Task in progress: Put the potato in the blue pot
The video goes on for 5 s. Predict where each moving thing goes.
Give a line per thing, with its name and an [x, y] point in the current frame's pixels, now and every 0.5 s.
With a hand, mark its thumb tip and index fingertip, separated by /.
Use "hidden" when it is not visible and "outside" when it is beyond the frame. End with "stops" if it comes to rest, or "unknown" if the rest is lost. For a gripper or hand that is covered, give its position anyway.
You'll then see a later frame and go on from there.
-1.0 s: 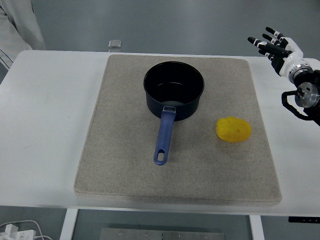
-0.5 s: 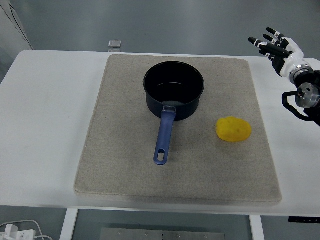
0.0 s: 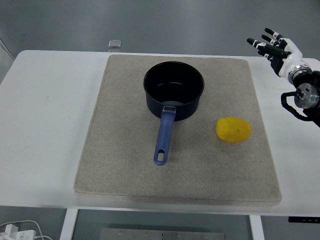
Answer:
five-fingered robot hand: [247, 40]/[266, 29] [247, 41]/[265, 30] [247, 37]/[266, 26] [245, 35]/[262, 17] [254, 79]/[261, 39] [249, 133]/[245, 94] [235, 141]/[230, 103] [228, 143]/[223, 105] [226, 146]/[219, 110] [225, 147]/[217, 116] [226, 142]/[219, 116]

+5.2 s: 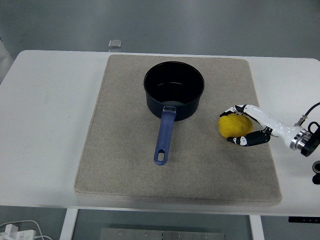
yellow potato: [235, 126] [240, 120] [244, 83] [216, 60] [161, 64] [164, 80] [164, 81] [167, 85] [170, 93] stops
five-fingered robot hand: [227, 140]/[220, 116] [232, 133]/[225, 109] [234, 98]/[227, 72] [207, 75]/[199, 49] [155, 80]/[145, 54] [159, 94]/[151, 68] [159, 94]/[151, 68] [164, 94]/[152, 62] [173, 79]/[168, 41] [203, 41]/[215, 10] [234, 28]/[255, 16]

